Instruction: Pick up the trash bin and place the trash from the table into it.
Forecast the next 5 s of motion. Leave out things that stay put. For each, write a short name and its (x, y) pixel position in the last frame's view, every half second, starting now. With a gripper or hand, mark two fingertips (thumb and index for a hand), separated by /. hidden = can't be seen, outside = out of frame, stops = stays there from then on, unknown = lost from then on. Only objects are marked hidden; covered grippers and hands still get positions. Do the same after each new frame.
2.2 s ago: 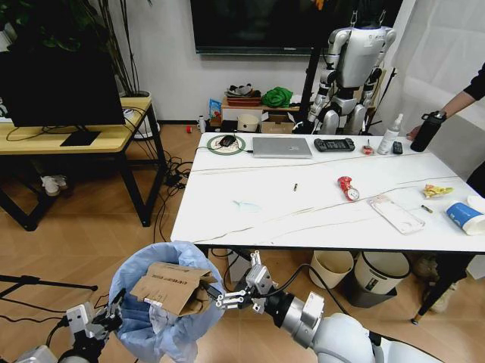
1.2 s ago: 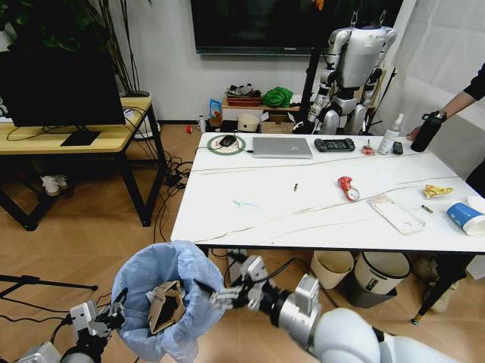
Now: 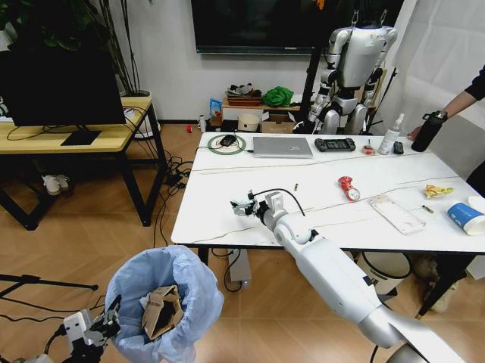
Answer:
trash bin with blue liner: (164, 304) (164, 304) (164, 303) (166, 303) (169, 304) (172, 302) (172, 300) (172, 299) stops
brown cardboard piece: (162, 312) (162, 311) (162, 311) (163, 310) (167, 310) (171, 310) (172, 308) stops
light blue face mask: (247, 206) (247, 206) (245, 204) (224, 206) (156, 249) (164, 280) (150, 291) (149, 290) stops
robot's left gripper: (117, 298)/(118, 298) (117, 298)/(117, 298) (117, 297)/(117, 297) (119, 296)/(119, 296) (123, 296)/(124, 296) (126, 293)/(126, 293) (126, 293)/(126, 293) (127, 289)/(127, 289) stops
robot's right gripper: (255, 196)/(234, 204) (256, 202)/(242, 207) (252, 209)/(249, 210) (238, 194)/(238, 194) (163, 266)/(163, 266) (178, 269)/(168, 284) (216, 196)/(191, 217) (279, 157)/(255, 162) (295, 175)/(274, 177) (303, 183)/(283, 183) (304, 189)/(291, 190)

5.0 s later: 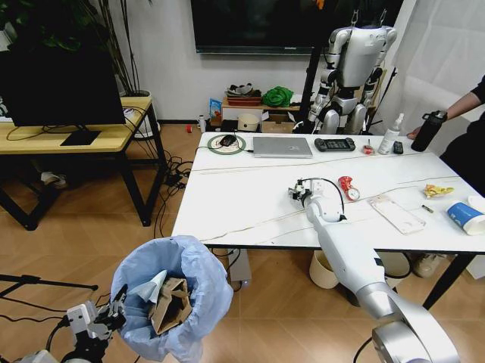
small battery: (296, 187) (296, 187) (294, 187) (294, 186) (293, 186) (293, 185) (293, 186) (269, 182) (240, 176) (211, 170) (182, 243)
human hand on the left: (414, 138)/(407, 136) (416, 114)/(406, 112) (434, 114)/(421, 111) (439, 115)/(422, 116) (439, 114)/(421, 118) (439, 115)/(428, 117) (441, 115)/(431, 114) (441, 114)/(430, 113) (440, 113)/(429, 113) (440, 113)/(427, 113) (443, 122)/(430, 122)
robot's right gripper: (304, 189)/(291, 190) (298, 190)/(296, 190) (295, 190)/(295, 190) (296, 189)/(291, 189) (300, 189)/(287, 189) (295, 189)/(292, 189) (294, 191)/(294, 191) (294, 190)/(294, 190) (277, 173)/(277, 173) (212, 185)/(212, 185) (173, 273)/(172, 273)

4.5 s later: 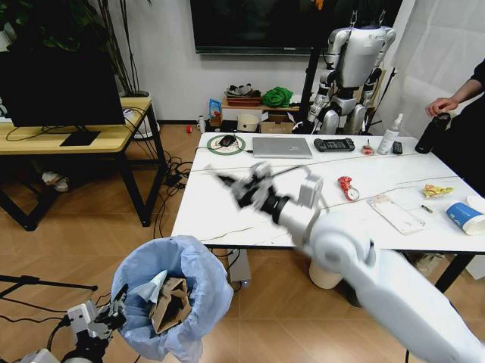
trash bin with blue liner: (171, 296) (172, 296) (174, 297) (179, 304) (182, 309) (185, 312) (187, 312) (189, 313) (191, 314) stops
brown cardboard piece: (171, 305) (172, 304) (173, 305) (176, 311) (179, 317) (181, 320) (183, 321) (186, 323) (188, 325) stops
light blue face mask: (149, 287) (150, 288) (153, 289) (160, 295) (163, 301) (165, 304) (166, 305) (169, 307) (172, 308) stops
small battery: (211, 170) (182, 243) hidden hidden hidden hidden hidden hidden hidden hidden hidden
flat white plastic package: (396, 214) (396, 214) (396, 214) (396, 214) (395, 214) (392, 215) (387, 215) (383, 216) (381, 216) (377, 216) (373, 216)
crushed red can: (349, 188) (349, 188) (349, 188) (349, 188) (347, 189) (345, 189) (341, 189) (337, 189) (335, 190) (331, 190) (327, 190)
black water bottle: (433, 133) (433, 133) (433, 134) (432, 134) (431, 134) (429, 135) (425, 135) (422, 135) (420, 135) (417, 135) (415, 135)
human hand on the left: (440, 113)/(427, 113) (443, 122)/(430, 122) (450, 126)/(434, 125) (452, 126)/(434, 124) (450, 125)/(433, 124) (447, 125)/(431, 124) (443, 126)/(427, 125) (440, 126)/(424, 125) (438, 126)/(422, 125) (435, 126)/(419, 125) (432, 125)/(416, 125)
human hand on the right: outside outside outside outside outside outside outside outside (471, 161)/(466, 170) (464, 157)/(459, 165) (454, 152)/(450, 159)
robot's left gripper: (124, 287)/(124, 287) (125, 288)/(125, 288) (127, 288)/(128, 288) (135, 292)/(135, 291) (139, 298)/(139, 298) (143, 301)/(144, 301) (144, 302)/(144, 302) (146, 305)/(146, 305) (148, 306)/(149, 306) stops
robot's right gripper: (212, 185)/(212, 185) (173, 273)/(172, 273) (210, 226)/(194, 237) (329, 203)/(302, 210) (371, 252)/(342, 254) (365, 254)/(337, 256) (365, 252)/(337, 253) (365, 252)/(337, 253) stops

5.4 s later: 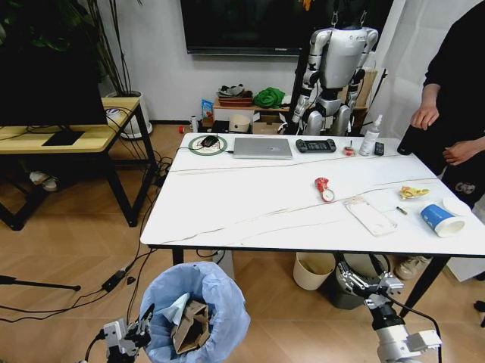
trash bin with blue liner: (195, 315) (195, 316) (195, 316) (196, 316) (196, 316) (196, 316) (193, 317) (189, 319) (186, 321) (186, 314) (183, 311)
brown cardboard piece: (191, 327) (191, 327) (191, 327) (192, 327) (192, 327) (192, 327) (190, 329) (187, 331) (183, 333) (184, 326) (182, 321)
light blue face mask: (174, 309) (175, 310) (175, 310) (176, 310) (176, 310) (176, 310) (173, 312) (170, 314) (166, 316) (166, 311) (163, 309)
flat white plastic package: (370, 216) (359, 216) (348, 216) (336, 216) (323, 216) (310, 216) (303, 216) (299, 216) stops
crushed red can: (324, 190) (314, 190) (304, 190) (294, 190) (281, 190) (269, 190) (263, 190) (259, 190) stops
black water bottle: (412, 135) (404, 135) (397, 135) (389, 135) (379, 135) (368, 134) (363, 134) (360, 134) stops
human hand on the left: (429, 124)/(413, 125) (426, 119)/(411, 119) (422, 114)/(409, 114) (419, 109)/(407, 108) (422, 111)/(415, 110) (418, 92)/(412, 91) (409, 93)/(402, 93) (398, 99)/(391, 101) outside outside outside
human hand on the right: (446, 148)/(443, 154) outside outside outside outside outside outside (480, 154)/(483, 159) outside outside outside
robot's left gripper: (151, 307)/(151, 307) (151, 306)/(151, 306) (152, 307)/(152, 307) (153, 307)/(153, 307) (152, 308)/(152, 308) (152, 309)/(152, 309) (152, 310)/(152, 310) (146, 311)/(146, 311) (141, 315)/(142, 315) (142, 310)/(142, 310) (138, 310)/(139, 310)
robot's right gripper: (368, 254)/(341, 254) (368, 254)/(340, 254) (368, 253)/(341, 254) (368, 252)/(341, 252) (368, 251)/(341, 251) (367, 250)/(341, 251) (366, 247)/(340, 248) (349, 227)/(322, 231) (319, 210)/(295, 222) (307, 212)/(288, 228) (309, 214)/(291, 230)

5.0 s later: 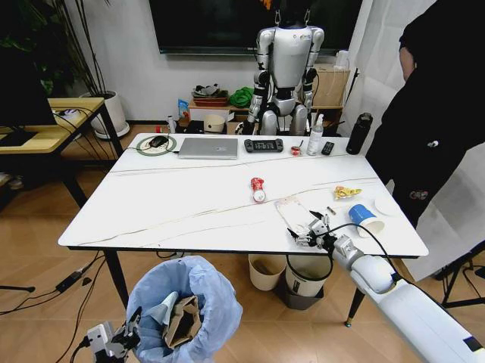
light blue face mask: (163, 309) (164, 308) (166, 304) (166, 303) (167, 302) (167, 302) (167, 302) (167, 301) (167, 300) (171, 298) (170, 297)
flat white plastic package: (297, 216) (297, 216) (297, 216) (262, 227) (218, 241) (173, 256) (164, 267) (163, 279) (165, 291) (174, 308) (175, 313)
robot's left gripper: (138, 310)/(139, 310) (139, 308)/(140, 308) (141, 305)/(141, 305) (145, 300)/(145, 300) stops
robot's right gripper: (309, 214)/(291, 230) (311, 214)/(299, 225) (307, 219)/(305, 221) (306, 203)/(306, 203) (253, 207)/(252, 207) (204, 265)/(204, 265) (197, 263)/(197, 263) (191, 287)/(191, 287) (190, 284)/(190, 284) (192, 274)/(185, 288) (229, 196)/(207, 212)

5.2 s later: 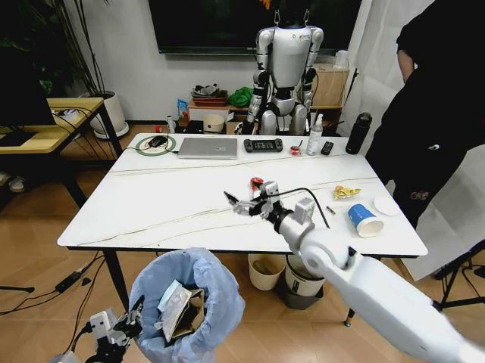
brown cardboard piece: (184, 314) (181, 311) (181, 311) (181, 310) (181, 309) (181, 309) (183, 308) (185, 308) (188, 309) (191, 313) (194, 318)
crushed red can: (258, 190) (258, 190) (258, 190) (258, 190) (258, 190) (221, 181) (175, 220) (168, 264) (177, 281) (181, 284) (185, 288)
robot's right gripper: (252, 183)/(228, 193) (256, 184)/(234, 189) (267, 190)/(246, 195) (266, 192)/(253, 195) (264, 195)/(255, 197) (247, 171)/(237, 173) (190, 224)/(179, 235) (190, 255)/(173, 274) (263, 208)/(238, 220) (341, 218)/(315, 224) (358, 239)/(332, 238)

